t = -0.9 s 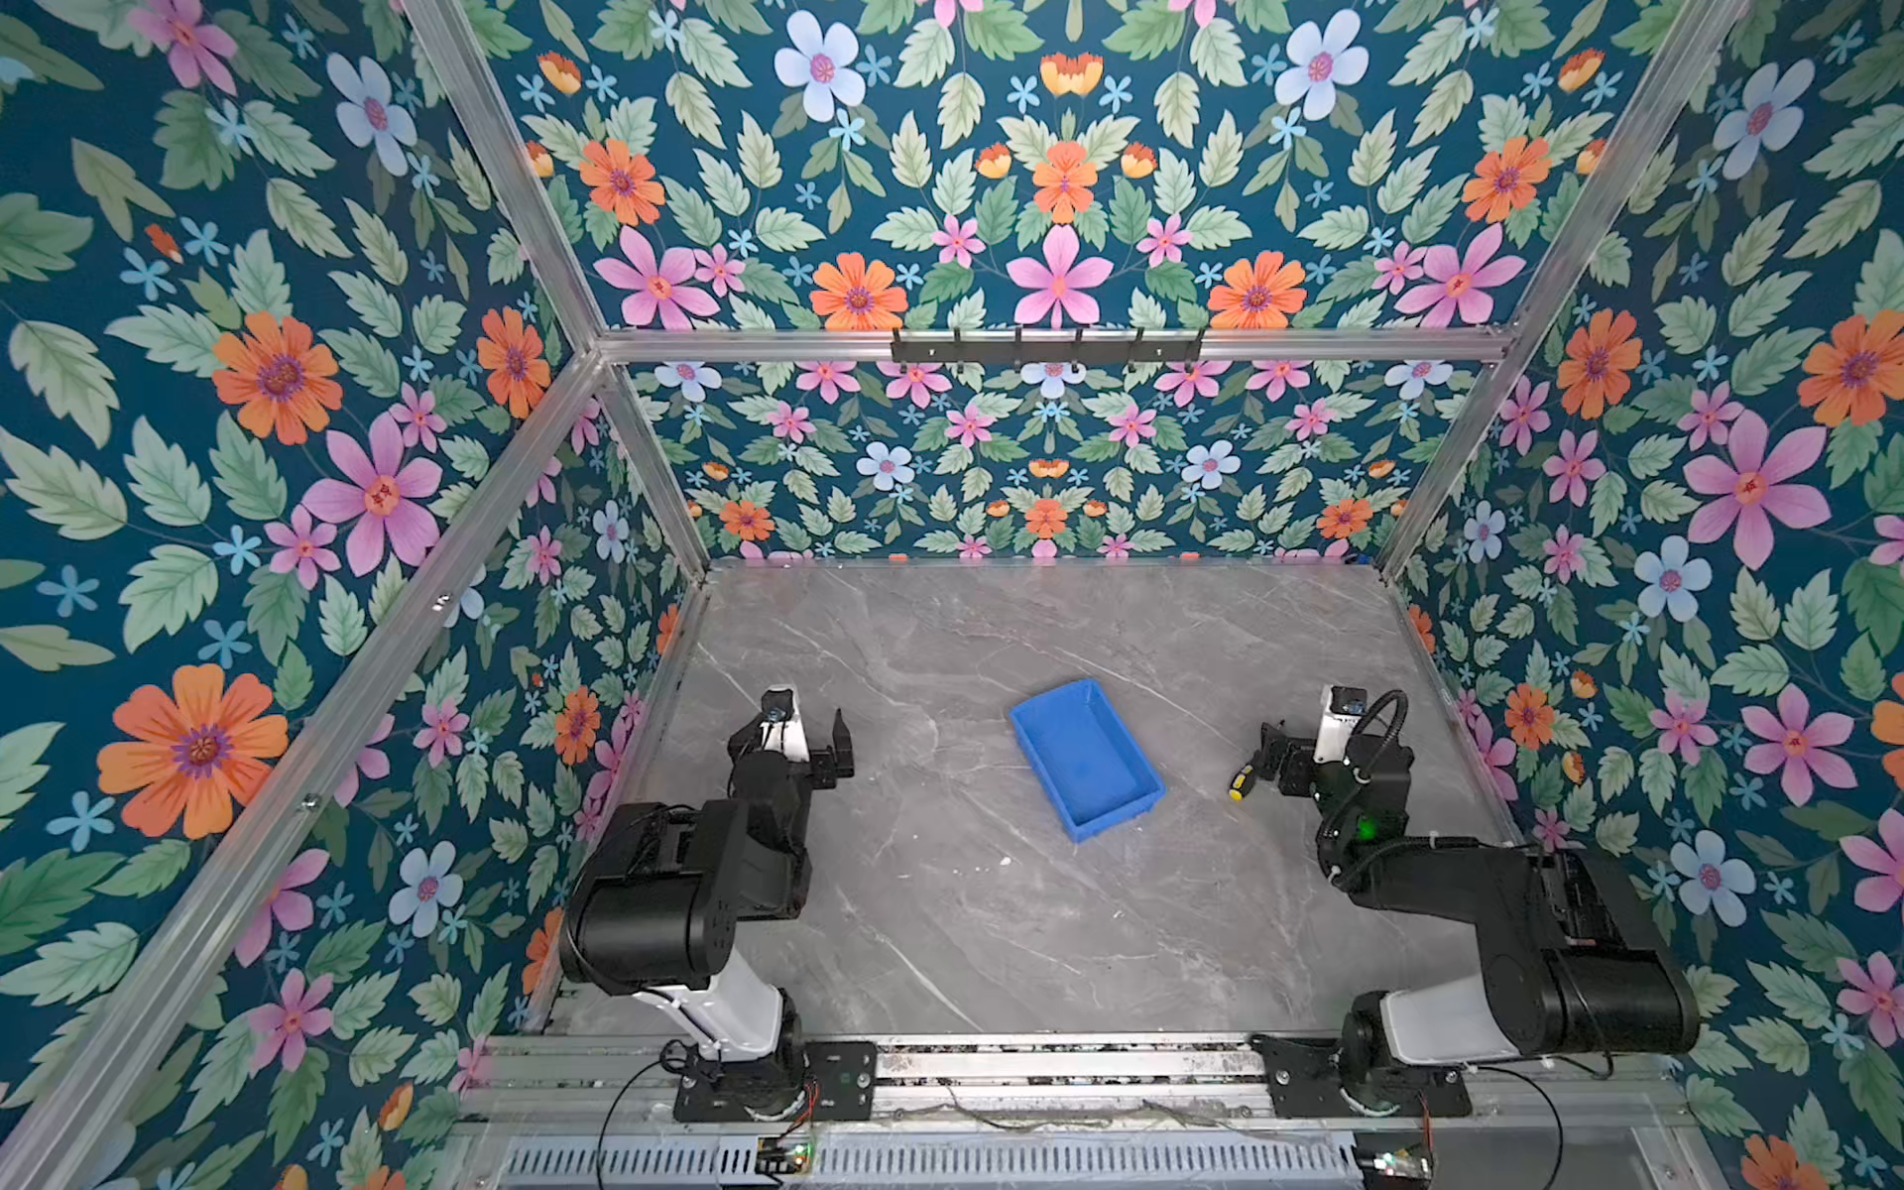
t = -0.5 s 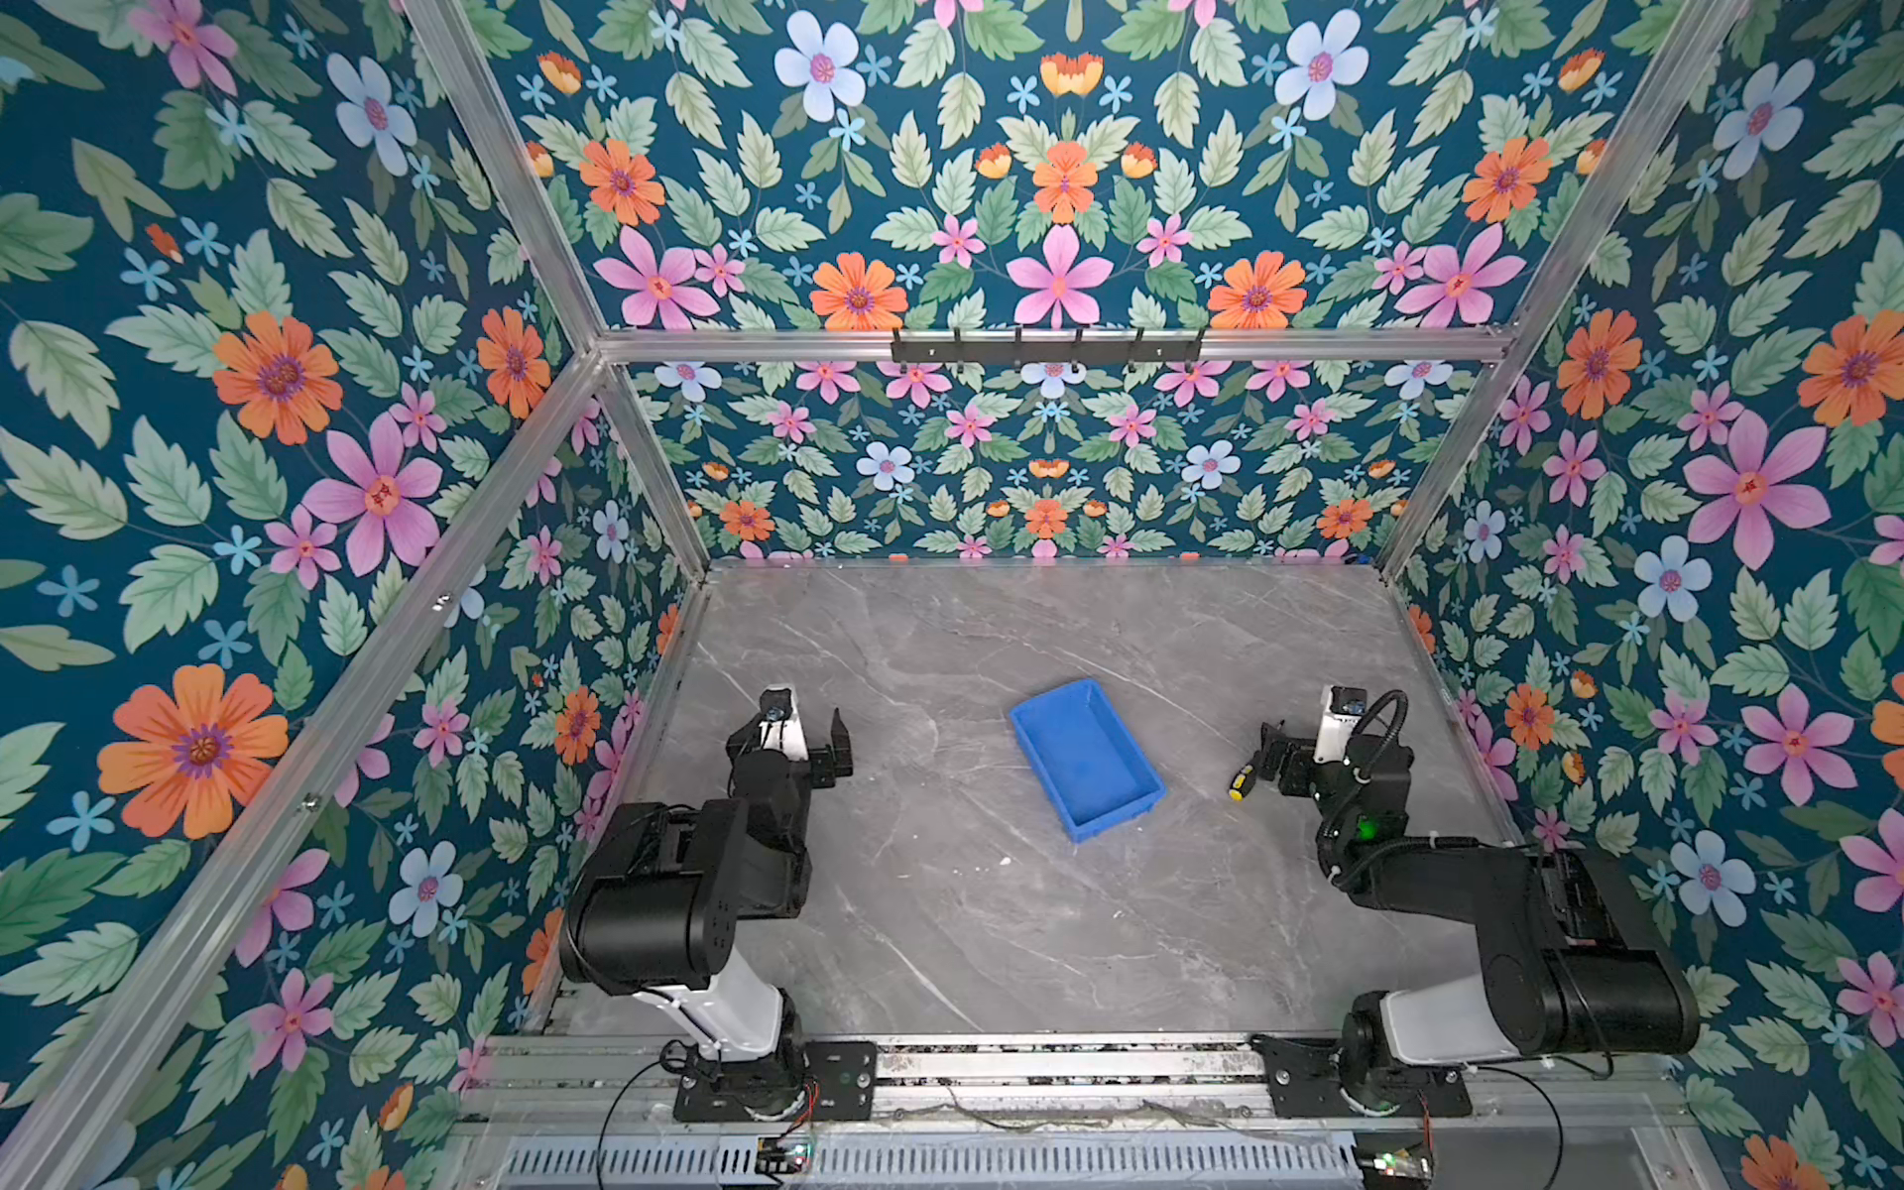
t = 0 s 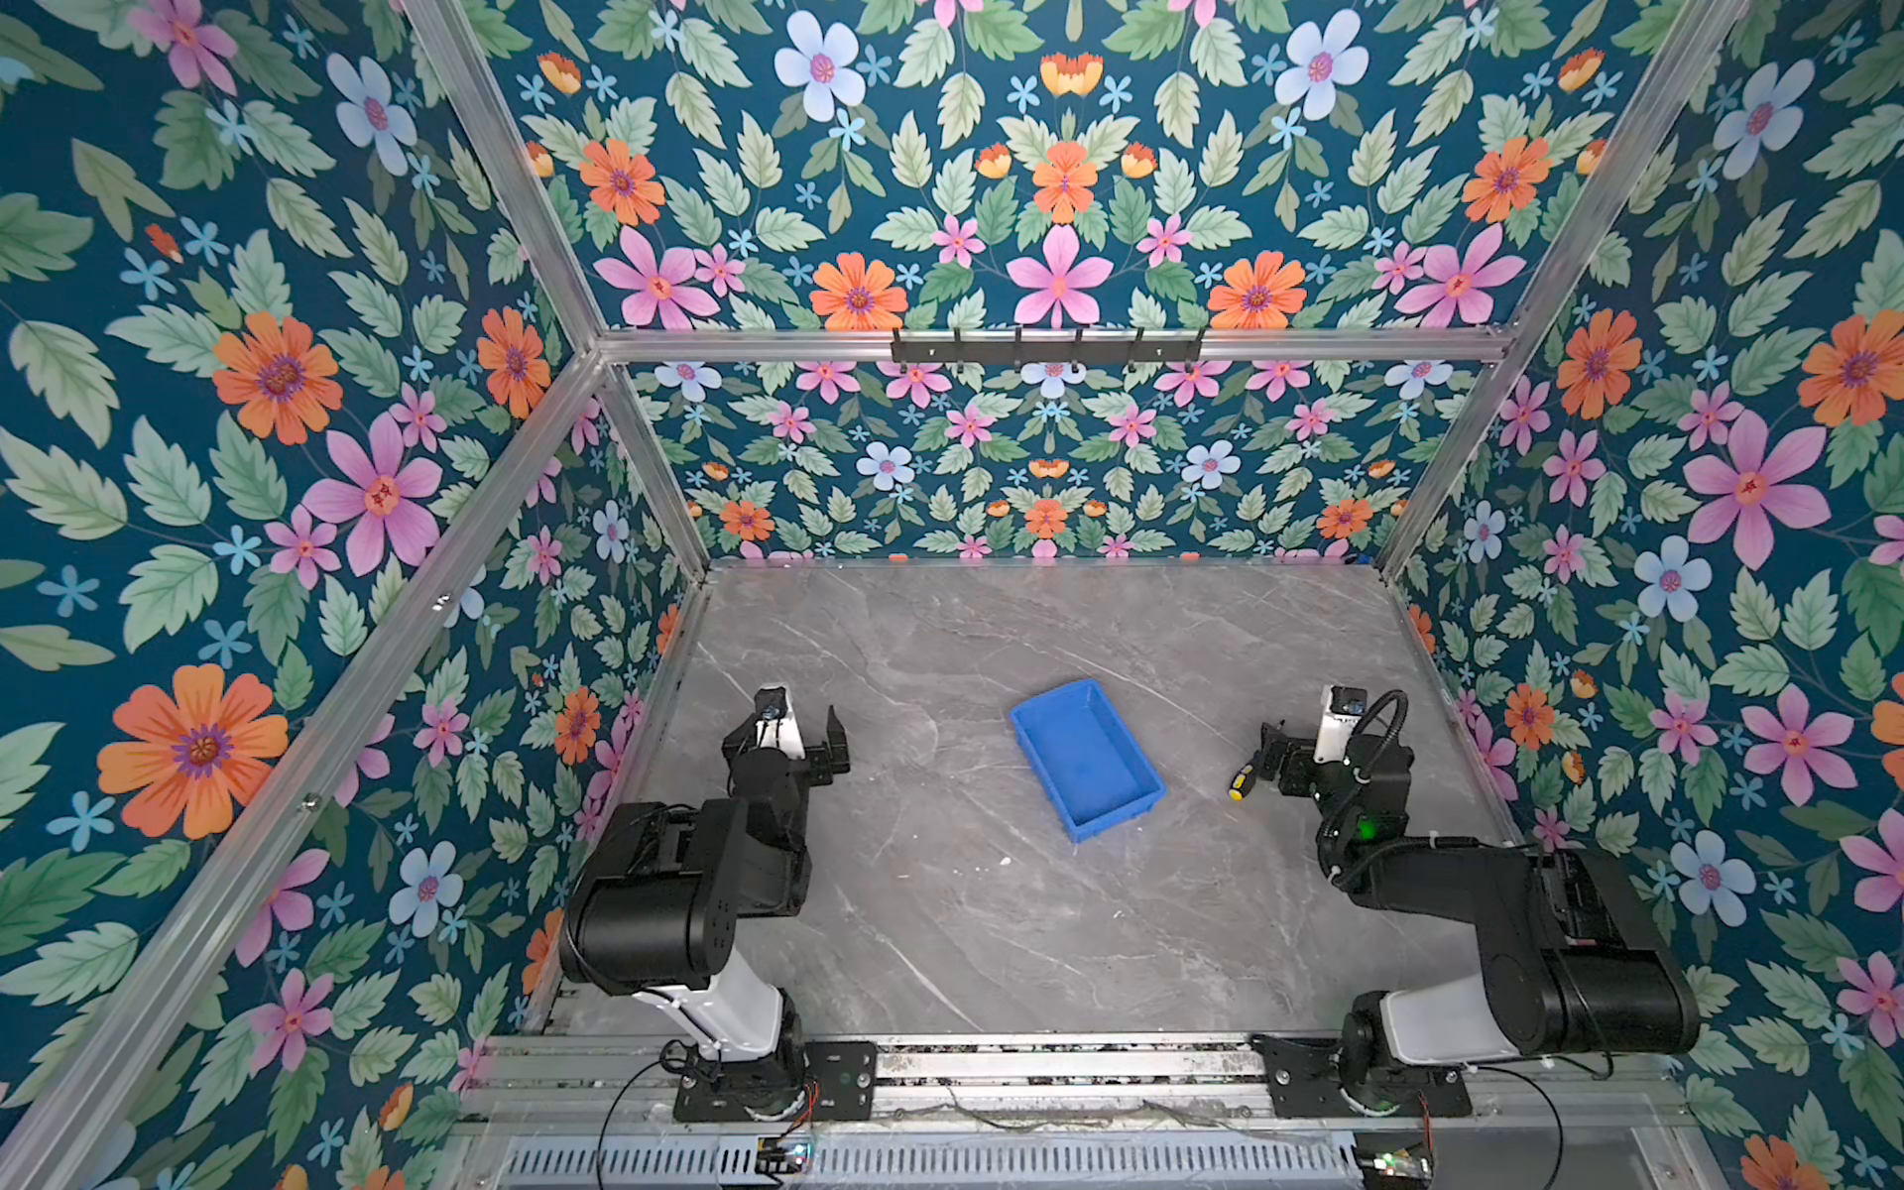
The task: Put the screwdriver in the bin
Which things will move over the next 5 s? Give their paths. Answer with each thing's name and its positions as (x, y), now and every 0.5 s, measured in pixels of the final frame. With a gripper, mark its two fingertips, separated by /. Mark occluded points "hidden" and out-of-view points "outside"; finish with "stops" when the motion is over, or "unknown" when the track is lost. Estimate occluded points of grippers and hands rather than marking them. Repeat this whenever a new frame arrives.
black and yellow screwdriver: (1255, 762) (1255, 762) (1255, 762) (1255, 762) (1255, 762) (1253, 762) (1252, 764) (1257, 767) (1217, 750) hidden hidden
left gripper: (744, 720)/(830, 705) (762, 708)/(851, 696) (913, 691)/(985, 733) (1010, 699)/(1060, 765) (1034, 726)/(1067, 797) (1041, 737)/(1068, 808) (1041, 738)/(1068, 809) (1041, 733)/(1073, 807) (1017, 735)/(1056, 812) (990, 747)/(1029, 817) (985, 750)/(1021, 821)
right gripper: (1264, 723)/(1339, 729) (1279, 702)/(1360, 711) (1302, 710)/(1380, 731) (1241, 728)/(1314, 750) (1211, 741)/(1277, 767) (1214, 758)/(1266, 778) (1229, 769)/(1257, 779) (1236, 773)/(1260, 782) (1199, 756)/(1223, 765) (1104, 756)/(1128, 757) (1076, 775)/(1100, 772)

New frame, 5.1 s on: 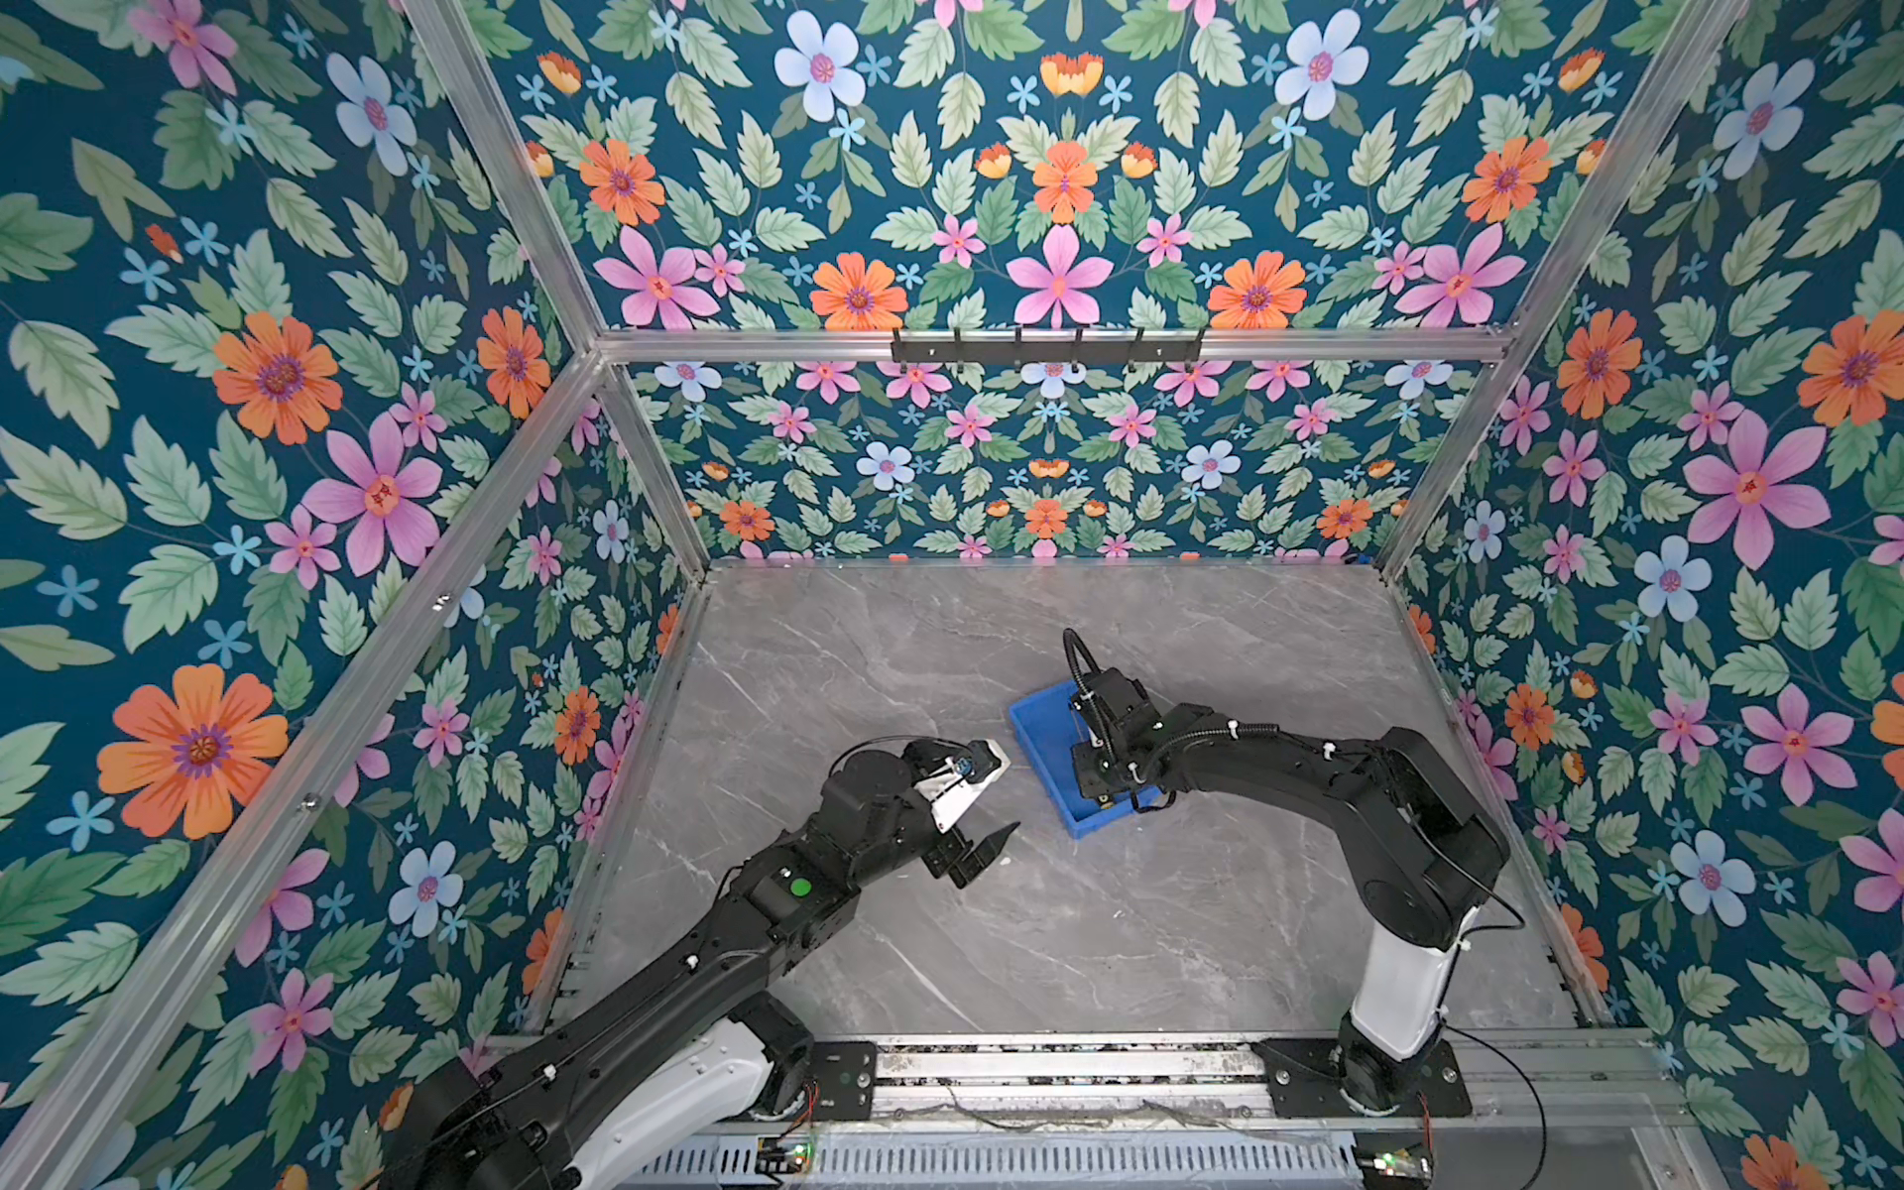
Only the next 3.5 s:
left gripper: (985, 750)/(1020, 821) (979, 744)/(1018, 813) (939, 699)/(1000, 750) (819, 695)/(904, 707) (753, 722)/(840, 713) (739, 722)/(823, 707) stops
right gripper: (1074, 779)/(1098, 776) (1075, 774)/(1111, 768) (1101, 729)/(1167, 725) (1230, 715)/(1304, 729) (1280, 726)/(1355, 741) (1266, 726)/(1341, 734) stops

